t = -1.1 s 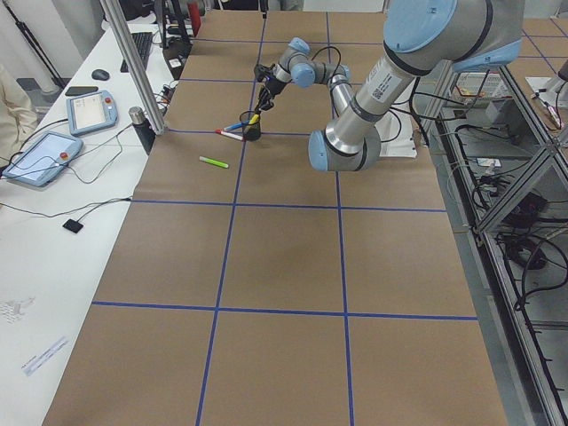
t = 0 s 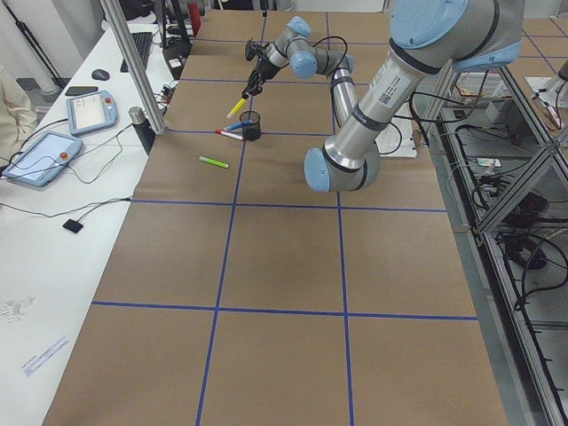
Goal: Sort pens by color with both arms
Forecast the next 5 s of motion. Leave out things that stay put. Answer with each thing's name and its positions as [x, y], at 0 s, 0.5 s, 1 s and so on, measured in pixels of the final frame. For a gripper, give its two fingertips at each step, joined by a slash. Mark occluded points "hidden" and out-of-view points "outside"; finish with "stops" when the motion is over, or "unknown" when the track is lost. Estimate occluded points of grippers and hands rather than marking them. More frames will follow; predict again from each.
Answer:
yellow highlighter pen: [238, 106] [219, 129] [200, 152] [193, 166] [201, 169] [209, 172] stops
robot's left gripper: [242, 100]/[242, 97] [219, 120]/[219, 117] [198, 145]/[198, 142] [202, 159]/[202, 156] [210, 160]/[210, 157] [212, 159]/[213, 145] [207, 140]/[210, 126] [203, 134]/[209, 118] [202, 142]/[210, 124] [196, 172]/[207, 151] [188, 225]/[203, 198]

